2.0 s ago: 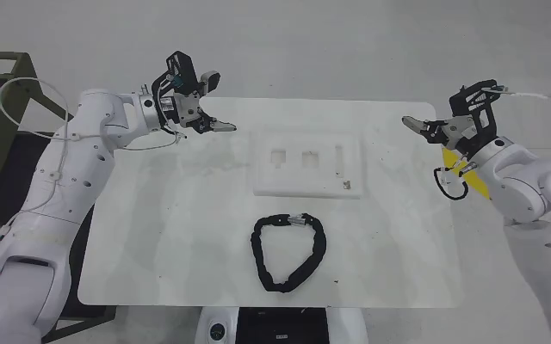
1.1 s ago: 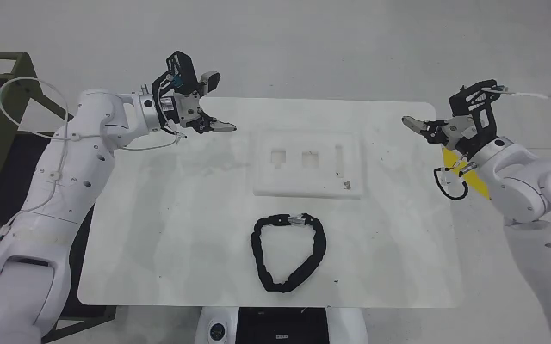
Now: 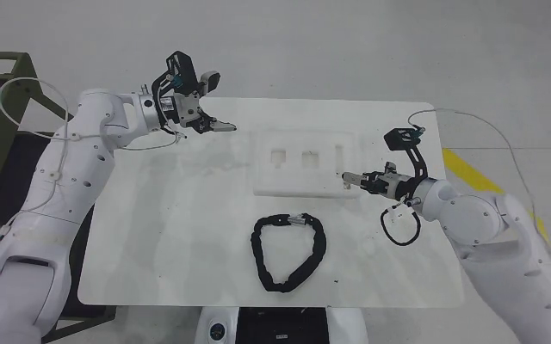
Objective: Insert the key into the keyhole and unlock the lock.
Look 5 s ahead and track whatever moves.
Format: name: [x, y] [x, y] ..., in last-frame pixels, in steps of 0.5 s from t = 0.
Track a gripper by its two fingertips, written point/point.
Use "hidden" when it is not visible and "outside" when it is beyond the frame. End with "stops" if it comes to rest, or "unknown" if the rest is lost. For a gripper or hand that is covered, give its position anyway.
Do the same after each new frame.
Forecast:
small metal key: [347, 185] [347, 185] hidden hidden hidden hidden [345, 184] [350, 179] [350, 176] [376, 156] [382, 148]
right gripper: [342, 175]/[385, 185] [339, 176]/[382, 186] [328, 184]/[371, 190] [333, 184]/[365, 189] [338, 183]/[358, 187] [340, 185]/[352, 187] [342, 182]/[348, 184] [347, 178]/[351, 180] [350, 176]/[354, 179] [380, 156]/[381, 159] [385, 149]/[386, 153]

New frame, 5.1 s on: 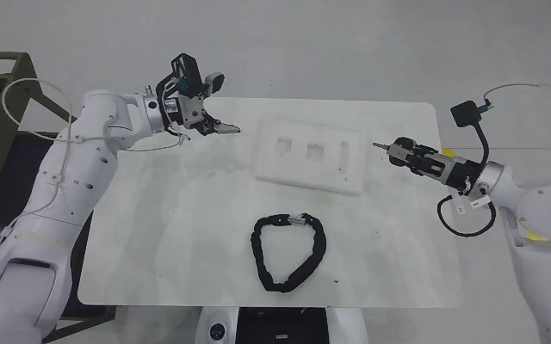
small metal key: [383, 147] [383, 147] [383, 147] [383, 147] [383, 147] [383, 147] [383, 147] [383, 147] [378, 152] [355, 173] [338, 186]
black chain lock: [288, 251] [288, 251] [288, 251] [288, 251] [288, 251] [288, 251] [288, 251] [290, 251] [298, 239] [303, 222] [303, 217]
left gripper: [240, 131]/[223, 75] [253, 163]/[243, 107] [265, 195]/[263, 139] [277, 227]/[283, 171] [284, 240]/[292, 191] [292, 244]/[299, 206] [300, 232]/[302, 214] [301, 223]/[303, 214] [309, 209]/[310, 201] [314, 190]/[313, 182] [315, 183]/[314, 175]
right gripper: [387, 148]/[387, 151] [387, 148]/[387, 151] [387, 148]/[387, 151] [387, 148]/[387, 151] [387, 148]/[387, 151] [387, 148]/[387, 151] [387, 148]/[387, 151] [387, 148]/[387, 151] [381, 153]/[382, 156] [358, 174]/[360, 177] [341, 186]/[342, 189]

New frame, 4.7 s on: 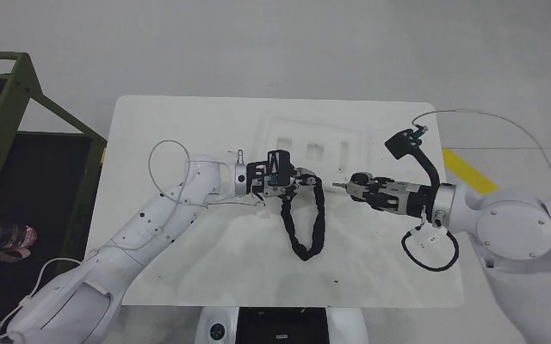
small metal key: [343, 186] [336, 186] [329, 187] [323, 187] [323, 187] [323, 185] stops
right gripper: [345, 186]/[347, 189] [338, 186]/[339, 190] [330, 186]/[332, 190] [325, 187]/[325, 190] [325, 185]/[326, 189] [324, 184]/[325, 187] [322, 182]/[324, 186] [322, 180]/[324, 183] stops

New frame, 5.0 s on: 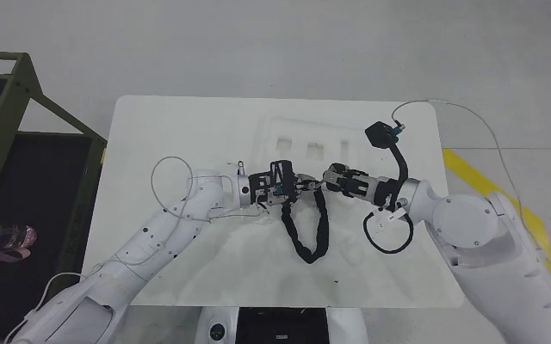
right gripper: [323, 175]/[325, 179] [325, 171]/[326, 175] [322, 168]/[323, 173] [320, 168]/[321, 172] [319, 168]/[320, 172] [317, 169]/[318, 172] [315, 171]/[317, 174] [314, 173]/[317, 175] [317, 170]/[319, 172] [320, 167]/[321, 170] [321, 166]/[323, 167]

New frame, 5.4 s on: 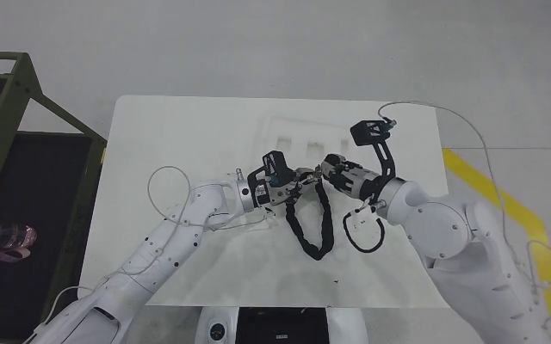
small metal key: [317, 172] [316, 174] [317, 171] [321, 172] [326, 176] [327, 177] [327, 180] [327, 181] stops
left gripper: [315, 179]/[313, 171] [310, 179]/[310, 171] [309, 177]/[310, 167] [311, 180]/[314, 168] [316, 184]/[318, 172] [318, 185]/[321, 173] [319, 188]/[321, 175] stops
right gripper: [321, 166]/[325, 164] [325, 194]/[344, 167] [328, 210]/[355, 166] [331, 211]/[357, 158] [325, 220]/[345, 158] [322, 218]/[333, 161] [327, 198]/[332, 160] [327, 188]/[329, 163] [323, 187]/[324, 169] [320, 186]/[321, 175] [318, 185]/[320, 177]

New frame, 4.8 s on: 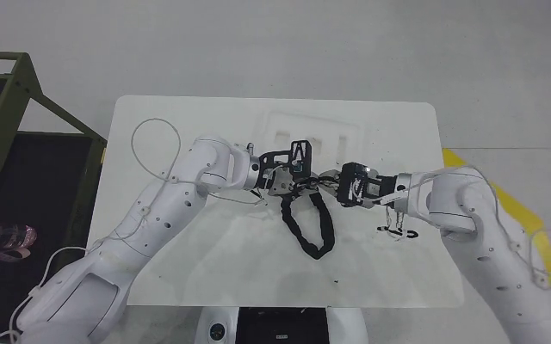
small metal key: [324, 181] [322, 183] [323, 179] [325, 173] [326, 168] [323, 163] [319, 158] [328, 163] [321, 155] [324, 182] [324, 201]
black chain lock: [308, 218] [307, 219] [308, 216] [309, 210] [308, 206] [306, 200] [304, 194] [311, 198] [313, 197] stops
left gripper: [317, 191]/[319, 177] [316, 193]/[318, 179] [317, 188]/[317, 174] [319, 183]/[318, 168] [320, 180]/[318, 165] [318, 175]/[315, 160] [316, 171]/[312, 155] [325, 175]/[321, 159] [320, 169]/[315, 153] [311, 155]/[306, 144] [300, 137]/[297, 130]
right gripper: [319, 184]/[319, 176] [317, 187]/[320, 179] [316, 195]/[336, 165] [313, 200]/[335, 169] [309, 190]/[325, 169] [309, 191]/[329, 163] [310, 192]/[332, 157] [302, 191]/[333, 151] [315, 175]/[323, 163] [325, 168]/[328, 157] [336, 154]/[337, 144]

